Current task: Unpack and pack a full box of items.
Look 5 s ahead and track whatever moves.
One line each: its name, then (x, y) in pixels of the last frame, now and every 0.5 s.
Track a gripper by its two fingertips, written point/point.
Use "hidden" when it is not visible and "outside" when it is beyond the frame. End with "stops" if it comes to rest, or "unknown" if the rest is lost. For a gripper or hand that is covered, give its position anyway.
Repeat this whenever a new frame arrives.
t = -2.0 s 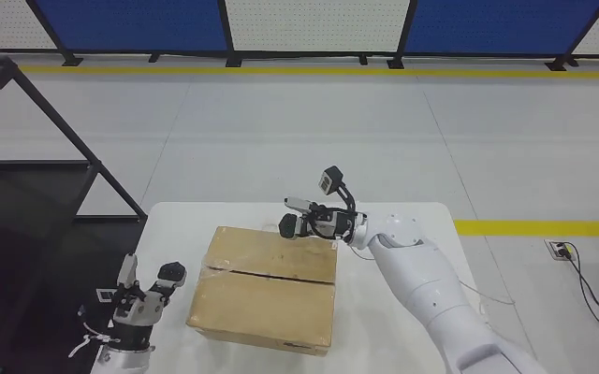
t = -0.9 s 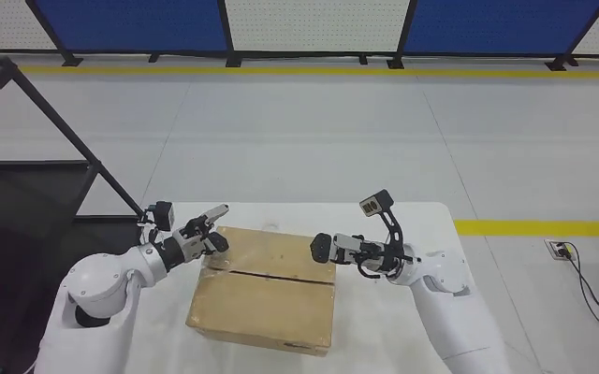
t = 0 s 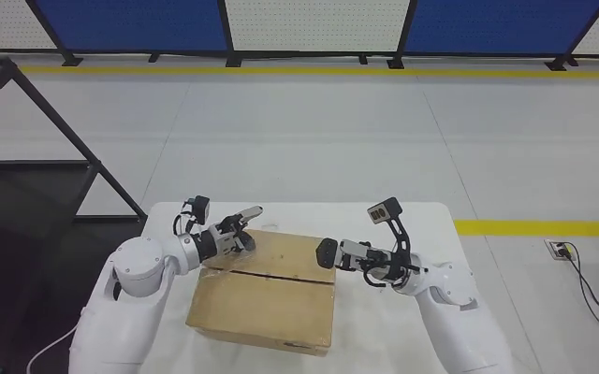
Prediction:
robot's left gripper: (250, 242)/(260, 206) (264, 235)/(261, 199) (275, 241)/(273, 209) (278, 245)/(276, 215) (231, 228)/(230, 195) (247, 242)/(254, 209) (249, 244)/(258, 211) (268, 246)/(278, 217) (288, 249)/(304, 221) (295, 238)/(309, 210) (221, 214)/(184, 196)
robot's right gripper: (345, 243)/(317, 250) (344, 239)/(316, 248) (335, 227)/(319, 242) (343, 235)/(338, 260) (354, 239)/(340, 258) (362, 240)/(345, 258) (369, 245)/(351, 261) (369, 246)/(351, 262) (374, 247)/(354, 263) (366, 252)/(347, 270) (339, 250)/(335, 277)

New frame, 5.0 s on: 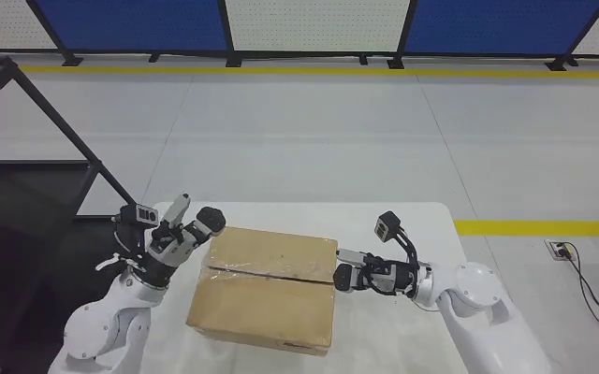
robot's left gripper: (221, 214)/(184, 196) (204, 209)/(150, 191) (191, 210)/(134, 193) (192, 209)/(136, 192) (192, 209)/(135, 191) (189, 211)/(132, 194) (196, 211)/(141, 194) (202, 223)/(153, 202) (198, 237)/(147, 213) (209, 228)/(160, 204) (212, 231)/(164, 205)
robot's right gripper: (339, 250)/(335, 277) (331, 241)/(339, 275) (329, 239)/(336, 275) (323, 245)/(333, 282) (318, 248)/(328, 285) (311, 244)/(320, 280) (328, 247)/(335, 283) (322, 248)/(326, 281) (313, 254)/(317, 289) (312, 258)/(314, 286) (298, 276)/(312, 276)

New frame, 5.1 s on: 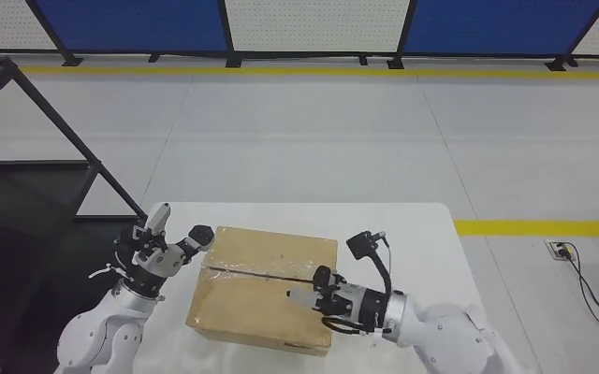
robot's left gripper: (211, 231)/(163, 205) (206, 233)/(155, 208) (207, 236)/(157, 212) (204, 240)/(154, 218) (199, 240)/(147, 219) (197, 243)/(144, 222) (196, 242)/(143, 222) (192, 241)/(137, 221) (192, 240)/(138, 220) (192, 240)/(136, 221) (187, 241)/(131, 222)
robot's right gripper: (288, 293)/(317, 276) (279, 310)/(329, 266) (282, 301)/(325, 245) (304, 282)/(337, 235) (306, 288)/(328, 243) (306, 283)/(326, 244) (308, 281)/(321, 241) (307, 278)/(313, 242) (308, 265)/(310, 252) (318, 263)/(319, 250) (318, 255)/(318, 254)

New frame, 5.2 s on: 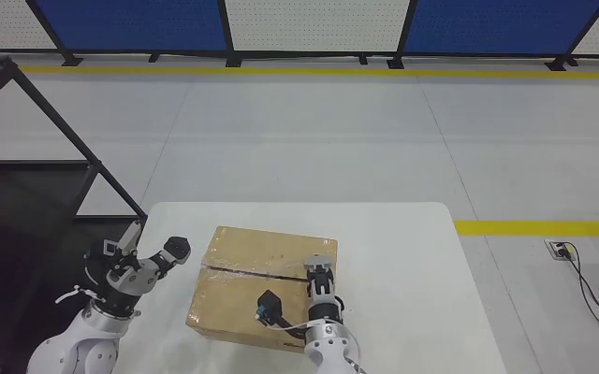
robot's left gripper: (187, 242)/(133, 223) (184, 250)/(138, 228) (189, 253)/(149, 230) (203, 259)/(175, 232) (208, 260)/(185, 232) (211, 259)/(189, 231) (210, 259)/(188, 231) (212, 260)/(194, 231) stops
robot's right gripper: (315, 254)/(315, 254) (297, 253)/(297, 253) (277, 254)/(277, 254) (269, 252)/(269, 252) (272, 251)/(272, 251) (284, 260)/(284, 260) (299, 264)/(299, 264) (309, 268)/(309, 268) (317, 272)/(317, 271) (321, 279)/(320, 267) (329, 276)/(328, 264)

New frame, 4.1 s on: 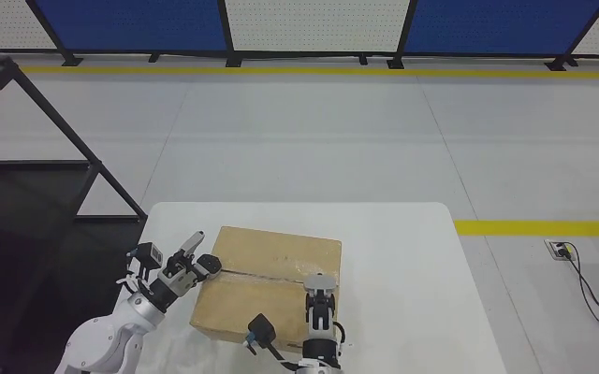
robot's left gripper: (216, 262)/(199, 232) (214, 262)/(197, 232) (215, 263)/(197, 233) (215, 261)/(198, 232) (220, 260)/(203, 230) (226, 261)/(212, 231) (225, 262)/(212, 231) (226, 262)/(212, 231) (224, 260)/(209, 230) stops
robot's right gripper: (319, 272)/(319, 272) (322, 279)/(320, 266) (329, 276)/(328, 263) (333, 282)/(330, 263) (335, 289)/(331, 261) (334, 287)/(329, 260) (335, 293)/(327, 258) (342, 291)/(332, 256) (348, 282)/(356, 249) (326, 284)/(347, 244) (291, 299)/(331, 249)

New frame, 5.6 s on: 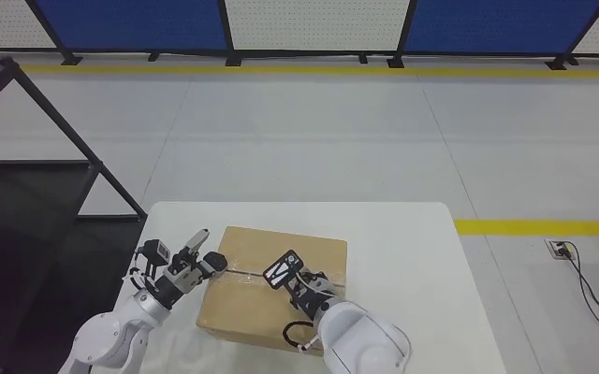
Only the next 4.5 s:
robot's left gripper: (222, 259)/(204, 230) (222, 260)/(203, 230) (221, 258)/(202, 229) (222, 259)/(205, 229) (224, 244)/(202, 218) (274, 263)/(266, 230) (269, 272)/(271, 253) (275, 265)/(275, 265) (261, 262)/(261, 262) (218, 260)/(218, 259)
robot's right gripper: (293, 276)/(296, 273) (277, 275)/(278, 274) (291, 271)/(292, 271) (320, 273)/(320, 273) (343, 273)/(343, 273) (344, 273)/(345, 273) (344, 270)/(345, 269) (344, 271)/(344, 271) (307, 272)/(308, 272) (303, 269)/(303, 269)

